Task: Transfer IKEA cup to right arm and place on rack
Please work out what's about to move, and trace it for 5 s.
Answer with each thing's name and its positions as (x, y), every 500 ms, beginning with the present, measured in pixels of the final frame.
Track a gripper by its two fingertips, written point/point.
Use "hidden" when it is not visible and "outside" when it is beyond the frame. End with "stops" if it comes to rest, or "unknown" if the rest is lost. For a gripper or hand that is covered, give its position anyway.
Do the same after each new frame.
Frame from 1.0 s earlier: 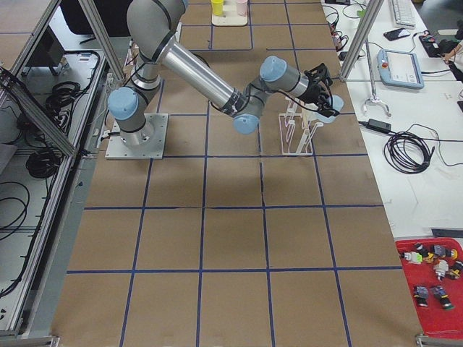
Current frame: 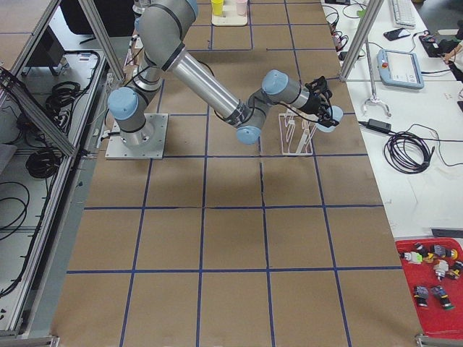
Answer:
light blue cup: (329, 119) (325, 123) (321, 126) (317, 130) stops
robot's right gripper: (334, 112)/(338, 125) (327, 115)/(331, 127) (324, 115)/(328, 129) (324, 111)/(328, 128) (324, 96)/(329, 114) (302, 85)/(305, 103) (271, 72)/(271, 90) (246, 58)/(246, 73) (240, 50)/(240, 63) stops

